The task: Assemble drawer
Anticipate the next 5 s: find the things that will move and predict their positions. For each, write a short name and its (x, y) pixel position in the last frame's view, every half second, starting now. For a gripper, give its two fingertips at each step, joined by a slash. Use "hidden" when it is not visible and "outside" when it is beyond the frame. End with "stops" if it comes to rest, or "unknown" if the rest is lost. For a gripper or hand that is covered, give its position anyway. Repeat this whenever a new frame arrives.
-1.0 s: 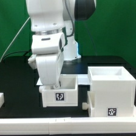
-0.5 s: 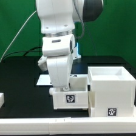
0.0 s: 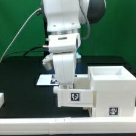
white drawer with knob: (75, 92) (75, 92) (77, 91) (78, 91) (78, 92) (78, 92) (79, 93) (80, 93) (81, 93) (83, 92) (84, 90)
gripper: (70, 89)/(70, 89) (70, 90)/(70, 89) (71, 90)/(71, 89) (70, 90)/(70, 89) (71, 90)/(71, 90) (70, 90)/(70, 90) (69, 91)/(69, 91) (70, 91)/(70, 91) (74, 91)/(74, 91) (77, 89)/(77, 89) (75, 90)/(75, 89)

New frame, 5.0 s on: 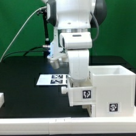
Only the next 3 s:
white drawer with knob: (84, 90) (84, 93) (84, 93) (98, 89) (108, 87) (104, 93) (104, 93)
white drawer housing: (112, 91) (112, 93) (112, 93) (113, 92) (113, 91) (110, 93) (110, 93)
gripper: (75, 90)/(75, 89) (71, 80)/(70, 77) (51, 82)/(50, 75) (65, 91)/(63, 83) (81, 93)/(80, 85) (58, 90)/(58, 82) (48, 87)/(50, 79)

